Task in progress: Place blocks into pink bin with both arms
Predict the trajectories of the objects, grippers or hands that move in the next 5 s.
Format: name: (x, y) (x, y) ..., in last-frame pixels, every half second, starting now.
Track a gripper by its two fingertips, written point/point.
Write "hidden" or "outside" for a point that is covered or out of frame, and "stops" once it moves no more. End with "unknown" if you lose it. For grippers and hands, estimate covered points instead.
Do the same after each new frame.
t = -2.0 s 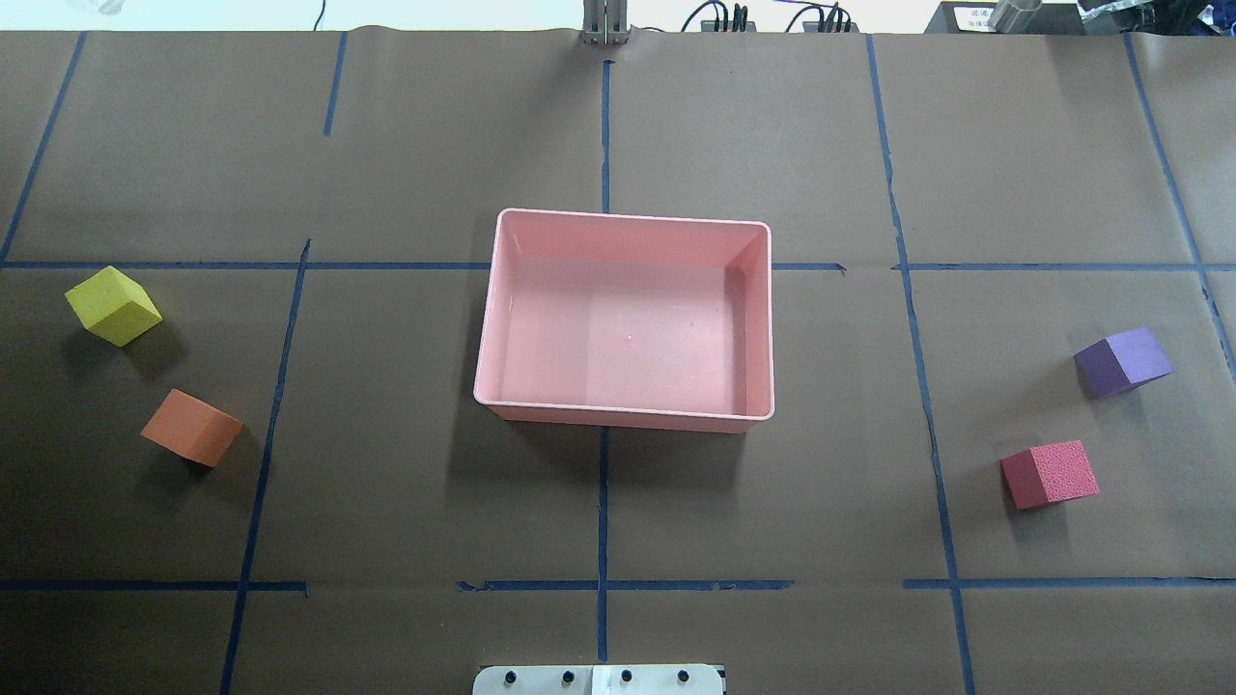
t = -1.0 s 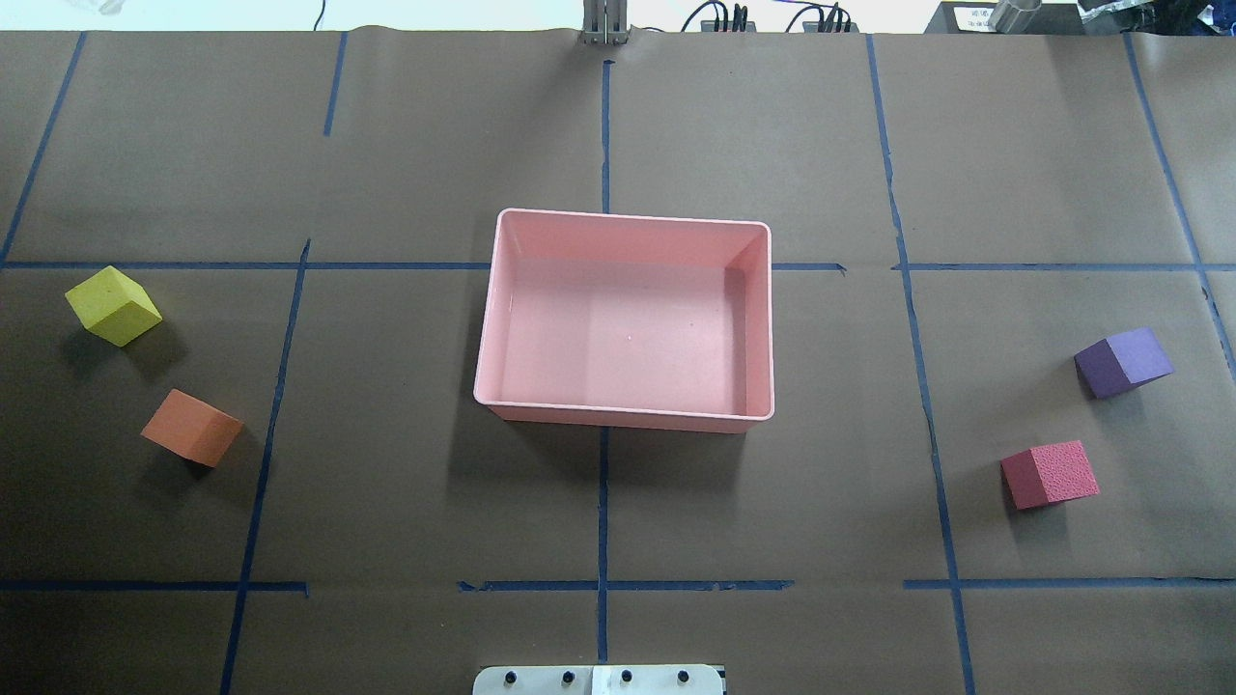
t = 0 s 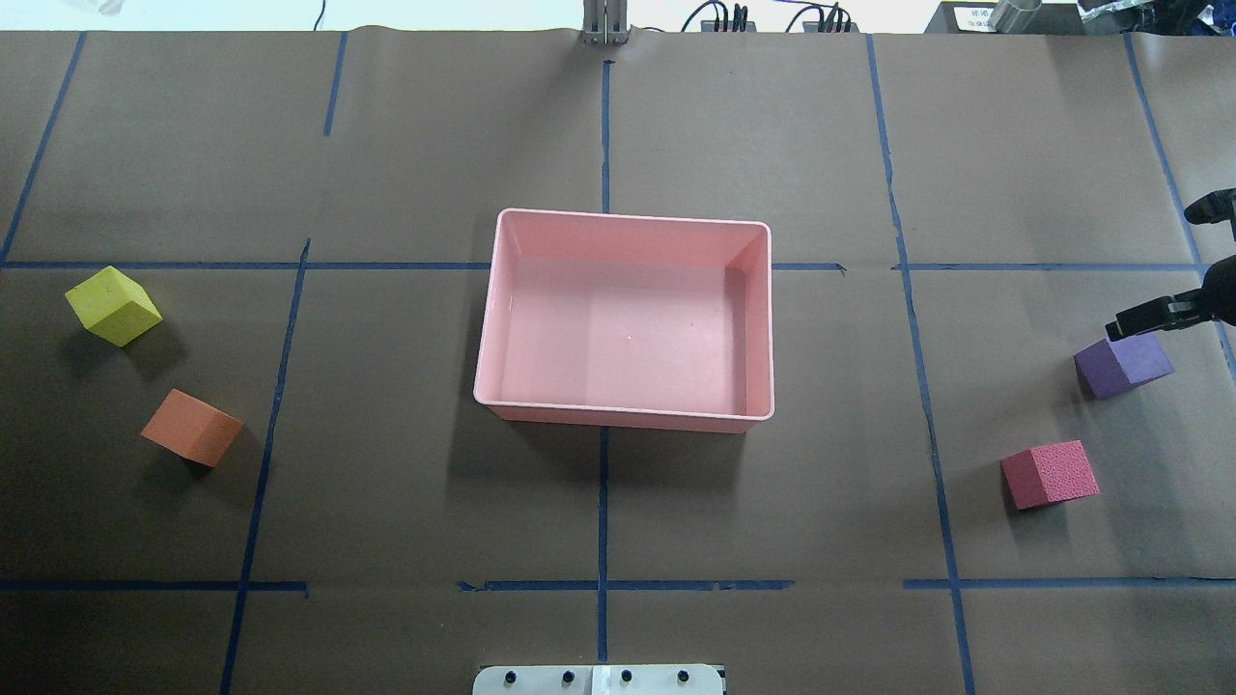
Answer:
purple block: (1124, 361) (1124, 361) (1122, 361) (1109, 350) (1032, 317) (854, 289) (714, 309) (669, 327) stops
robot's left gripper: outside outside outside outside outside outside outside outside outside outside/(34, 289) (33, 250)/(67, 296)
robot's right gripper: (1113, 332)/(1176, 321) (1098, 356)/(1160, 342) (1090, 379)/(1150, 363) (1083, 372)/(1126, 360) (1016, 314)/(1063, 306) (829, 271)/(882, 271) (674, 289)/(735, 299) (661, 264)/(742, 277) (777, 197)/(859, 201) (990, 155)/(1068, 140) (1175, 177)/outside

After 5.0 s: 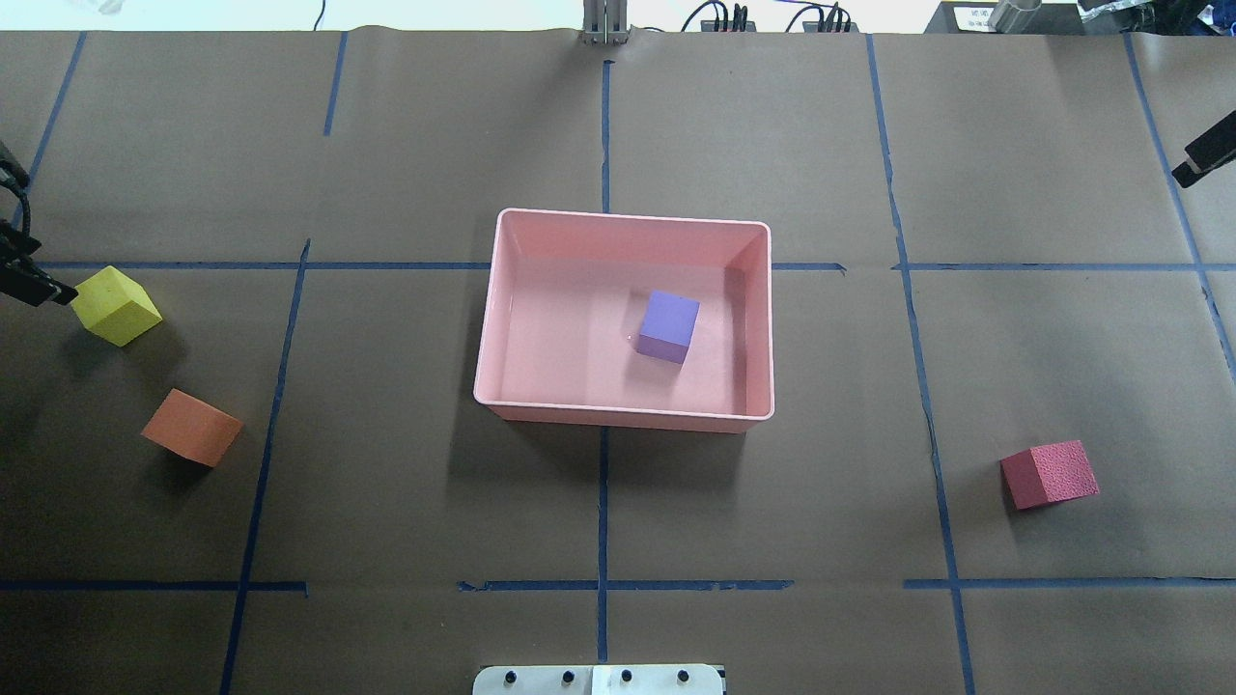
yellow block: (114, 305) (114, 305) (118, 308) (166, 284) (236, 246) (306, 208) (516, 275) (561, 329) (575, 349) stops
robot's left gripper: (35, 252)/(69, 297) (72, 277)/(106, 319) (92, 296)/(125, 336) (127, 300)/(149, 329) (181, 256)/(205, 278) (290, 211)/(328, 223) (492, 270)/(543, 276) (521, 286)/(605, 289) (511, 291)/(594, 294) stops
robot's right gripper: (1179, 179)/outside (1197, 190)/outside (1198, 192)/outside (1200, 199)/outside (1208, 211)/outside (1233, 249)/outside (1232, 252)/outside (1161, 287)/outside (1062, 373)/(1134, 364) (1028, 426)/(1098, 416) (1017, 459)/(1087, 446)

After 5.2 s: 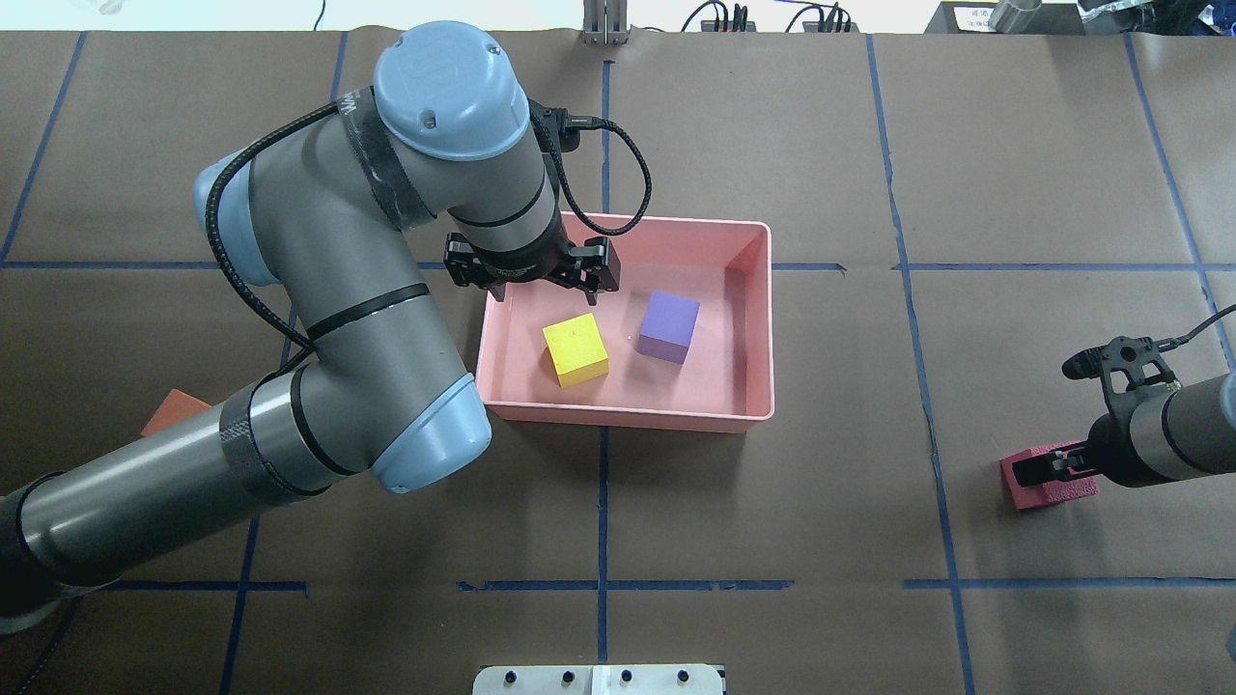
red block: (1049, 475) (1013, 440) (976, 404) (844, 332) (746, 347) (727, 374) stops
robot's left gripper: (506, 293)/(589, 296) (503, 293)/(586, 297) (434, 296)/(513, 317) (317, 278)/(388, 314) (233, 263)/(297, 304) (195, 287)/(256, 327) (135, 328)/(197, 364) (146, 354)/(212, 381) (162, 380)/(226, 407) (163, 399)/(226, 425) (172, 418)/(230, 443)
robot's right gripper: (1019, 472)/(1087, 458) (1022, 481)/(1070, 470) (980, 432)/(1029, 424) (810, 330)/(866, 332) (713, 327)/(781, 334) (728, 324)/(814, 331) (830, 282)/(916, 279) (995, 260)/(1079, 245) (1056, 265)/(1138, 246) (1063, 272)/(1145, 254) (1067, 275)/(1148, 257)

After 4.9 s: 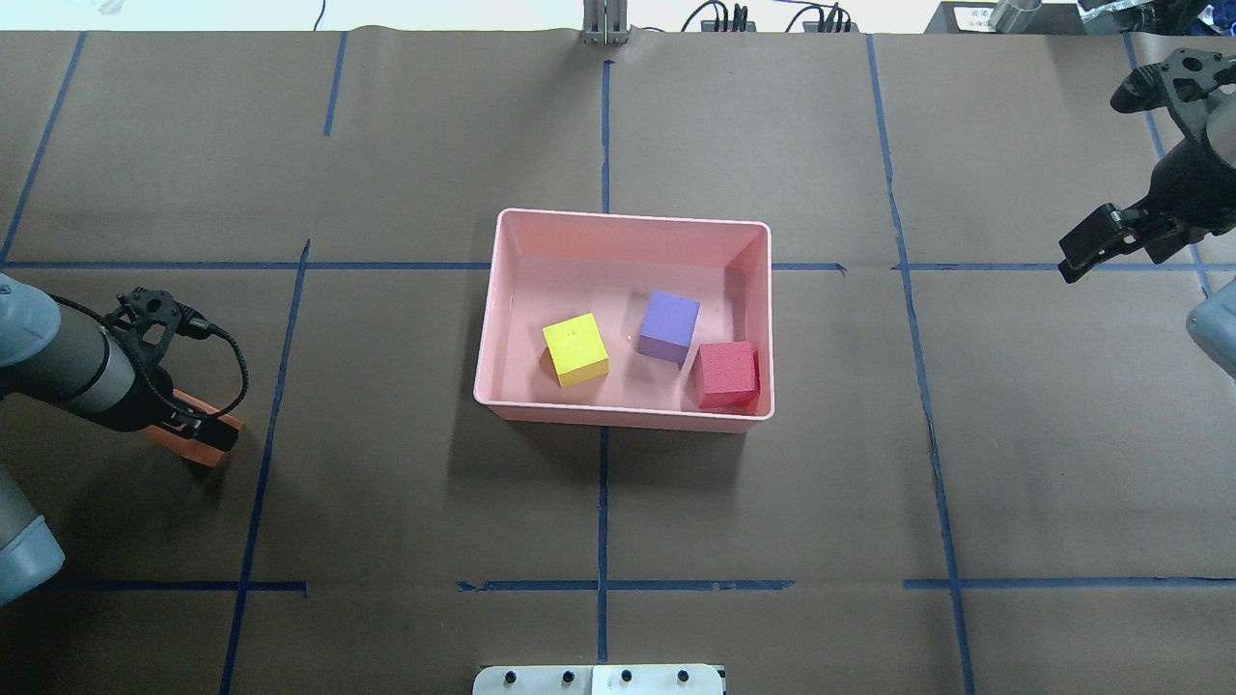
orange block: (193, 427) (199, 430) (224, 399) (353, 318) (458, 284) (531, 279) (603, 274) stops
robot's left gripper: (169, 414)/(230, 440) (181, 423)/(228, 444) (202, 402)/(244, 418) (320, 316)/(371, 327) (513, 244)/(569, 245) (523, 227)/(605, 228) (368, 221)/(445, 235) (76, 184)/(142, 213) outside outside outside
robot's right gripper: (1066, 275)/(1147, 257) (1079, 270)/(1160, 250) (1167, 252)/outside outside outside outside outside outside outside stops

